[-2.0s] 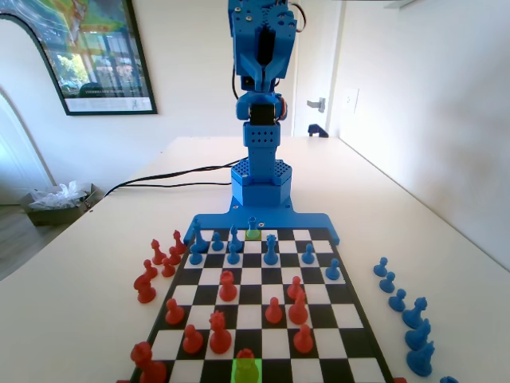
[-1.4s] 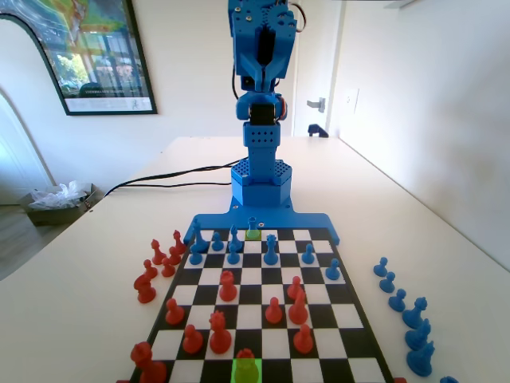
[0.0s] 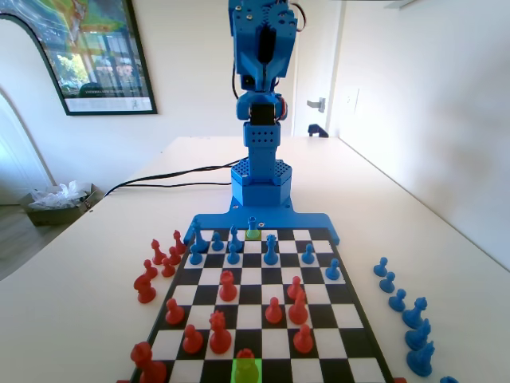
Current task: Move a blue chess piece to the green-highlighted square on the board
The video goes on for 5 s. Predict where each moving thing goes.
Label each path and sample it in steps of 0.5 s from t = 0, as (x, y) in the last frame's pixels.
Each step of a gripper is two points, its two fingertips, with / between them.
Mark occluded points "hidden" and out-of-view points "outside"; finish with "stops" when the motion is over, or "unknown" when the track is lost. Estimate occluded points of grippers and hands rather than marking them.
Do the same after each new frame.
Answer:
gripper: (258, 110)/(260, 110) (259, 104)/(259, 104) (253, 124)/(255, 124) (242, 210)/(248, 210) (246, 246)/(249, 246) (243, 304)/(250, 305) (252, 357)/(263, 357) (251, 355)/(266, 355) (255, 358)/(269, 359) (243, 372)/(259, 373) (242, 378)/(260, 379)

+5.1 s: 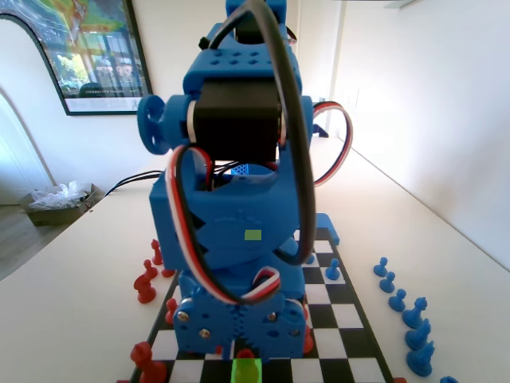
red rook: (246, 368) (246, 368) (246, 368) (242, 360) (232, 339) (223, 319) (195, 274) (139, 195) (141, 202) (149, 217) (155, 224)
gripper: (242, 378)/(259, 379) outside outside outside outside (241, 362)/(249, 362) (183, 282)/(192, 283) (139, 211)/(144, 212) (136, 213)/(140, 214) (144, 230)/(148, 231) (150, 238)/(154, 239)

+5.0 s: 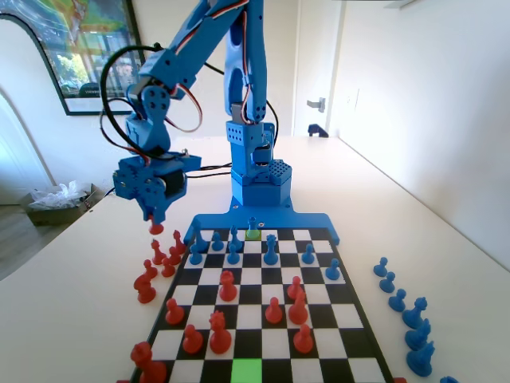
red rook: (155, 224) (162, 231) (174, 229) (175, 230) (168, 236) (165, 239) (167, 240) stops
gripper: (150, 238)/(154, 239) (156, 244)/(160, 245) (173, 240)/(176, 240) (173, 240)/(176, 241) (165, 246)/(168, 247) (161, 250)/(165, 251) (161, 251)/(167, 253) (165, 248)/(171, 249) (155, 228)/(160, 229) (186, 217)/(193, 217) (231, 229)/(238, 229)

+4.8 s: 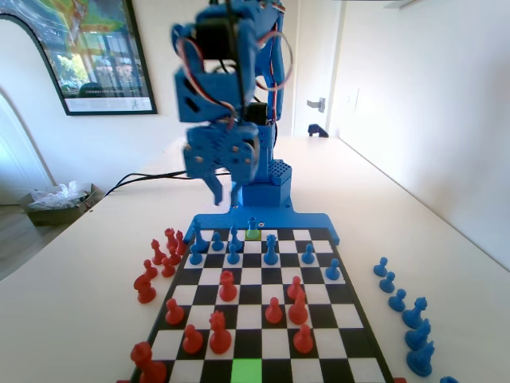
gripper: (221, 224)/(229, 224) (235, 231)/(242, 231) (239, 229)/(247, 229) (246, 230)/(252, 225) (251, 227)/(255, 222) (248, 234)/(253, 228) (251, 241)/(255, 235) (253, 241)/(257, 236) (250, 240)/(254, 234) (251, 237)/(255, 232) (254, 235)/(257, 229)

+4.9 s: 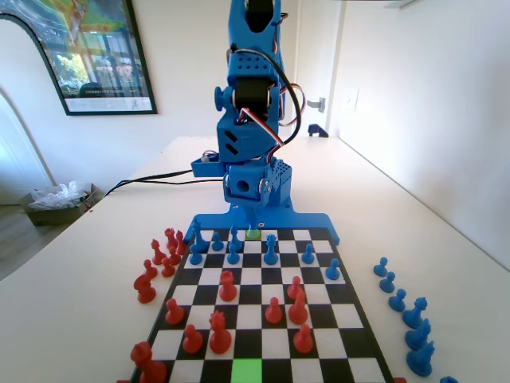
blue rook: (253, 228) (253, 228) (253, 228) (253, 228) (254, 218) (256, 211) (258, 222) (251, 273) (245, 304) (242, 324) (243, 344)
gripper: (254, 235)/(257, 230) (254, 239)/(257, 233) (253, 241)/(256, 237) (253, 244)/(255, 241) (255, 241)/(256, 238) (256, 219)/(258, 216) (255, 242)/(259, 240) (244, 298)/(250, 297) (240, 328)/(248, 328) (233, 346)/(241, 346) (236, 364)/(244, 364)

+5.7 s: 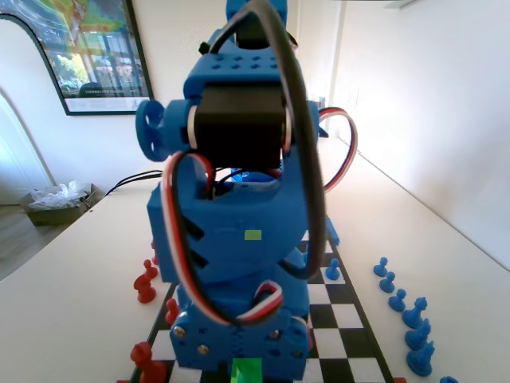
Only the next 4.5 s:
gripper: outside outside outside outside outside outside (252, 369)/(266, 370) (266, 287)/(266, 287) (266, 177)/(266, 177) (261, 112)/(262, 112)

